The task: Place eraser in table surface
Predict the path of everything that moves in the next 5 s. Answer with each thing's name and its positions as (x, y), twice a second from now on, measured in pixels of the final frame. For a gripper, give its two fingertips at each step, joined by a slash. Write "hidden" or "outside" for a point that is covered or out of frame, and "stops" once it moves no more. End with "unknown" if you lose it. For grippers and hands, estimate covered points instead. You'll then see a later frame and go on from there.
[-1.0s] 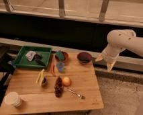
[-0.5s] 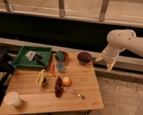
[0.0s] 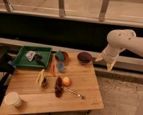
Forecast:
robot's right gripper: (98, 61)/(111, 71) (98, 61)/(111, 71) (98, 61)/(111, 71) (98, 61)/(111, 71) (89, 55)/(101, 64) (80, 51)/(91, 59) (81, 51)/(91, 59) (83, 50)/(91, 59) (83, 50)/(90, 59) (82, 50)/(90, 59) (80, 50)/(88, 59)

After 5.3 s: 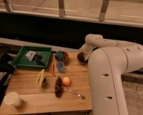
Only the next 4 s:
black eraser: (84, 59) (83, 59) (82, 58) (82, 58) (82, 55) (79, 58) (78, 66) (78, 71) (78, 72)
robot's right gripper: (79, 52)/(87, 60) (79, 53)/(87, 61) (81, 56)/(86, 61) (83, 58)/(84, 59) (83, 54)/(84, 55) (81, 57)/(82, 58) (76, 66)/(80, 69) (78, 68)/(86, 75) (79, 68)/(86, 77)

